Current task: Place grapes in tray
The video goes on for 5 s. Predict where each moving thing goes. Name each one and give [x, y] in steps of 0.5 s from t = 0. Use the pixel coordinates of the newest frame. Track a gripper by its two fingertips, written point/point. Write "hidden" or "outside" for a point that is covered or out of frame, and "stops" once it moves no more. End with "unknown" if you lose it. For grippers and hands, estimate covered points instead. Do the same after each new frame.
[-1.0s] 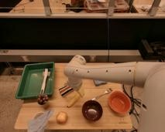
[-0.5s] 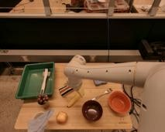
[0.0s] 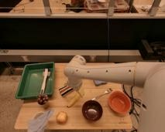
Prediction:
robot's right gripper: [80, 96]/[65, 86] [80, 96]/[65, 86] [80, 96]/[65, 86] [80, 96]/[65, 86] [75, 95]/[59, 87] [55, 95]/[38, 88] [41, 99]/[23, 92] [43, 99]/[26, 93] [46, 100]/[29, 93] [43, 100]/[34, 96] [39, 98]/[38, 97]

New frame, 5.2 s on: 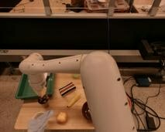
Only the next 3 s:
bunch of red grapes: [44, 99] [44, 94] [38, 88] [27, 80] [28, 82] [29, 84] [29, 86]
robot's right gripper: [40, 96]/[39, 96] [40, 89]/[39, 89] [30, 83]/[29, 82] [17, 75]/[16, 74] [22, 75]/[13, 72] [28, 78]/[10, 73] [28, 78]/[10, 73]

